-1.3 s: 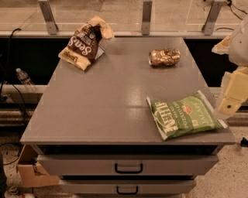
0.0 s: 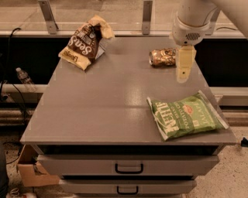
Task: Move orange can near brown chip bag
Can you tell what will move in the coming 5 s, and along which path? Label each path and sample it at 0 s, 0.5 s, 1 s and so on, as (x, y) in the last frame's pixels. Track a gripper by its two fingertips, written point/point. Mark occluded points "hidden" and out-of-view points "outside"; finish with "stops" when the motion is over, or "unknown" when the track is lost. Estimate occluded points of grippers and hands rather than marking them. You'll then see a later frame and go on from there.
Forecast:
orange can: (164, 57) (164, 57) (164, 57) (164, 57) (163, 57) (160, 56) (152, 52) (144, 47) (129, 45) (116, 50) (105, 56)
robot gripper with yellow fingers: (182, 81)/(171, 37) (176, 76)/(169, 39) (171, 71)/(166, 41) (168, 70)/(165, 45) (165, 68)/(163, 49) (161, 66)/(159, 50) (153, 62)/(152, 46) (145, 58)/(144, 43) (131, 55)/(129, 41) (118, 60)/(116, 45) (108, 65)/(106, 50)

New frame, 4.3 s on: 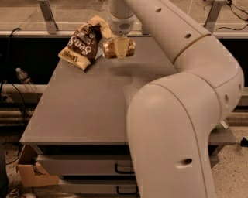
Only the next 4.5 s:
orange can: (119, 49) (109, 54) (105, 55) (104, 56) (103, 55) (102, 55) stops
brown chip bag: (86, 43) (86, 43) (86, 43) (85, 43) (84, 43) (82, 41) stops
robot gripper with yellow fingers: (121, 59)/(120, 44) (112, 64)/(109, 49) (108, 65)/(105, 50) (108, 66)/(104, 51) (106, 65)/(103, 50) (105, 65)/(102, 50) (106, 68)/(101, 45) (108, 72)/(100, 41) (111, 69)/(104, 39) (119, 66)/(113, 36)

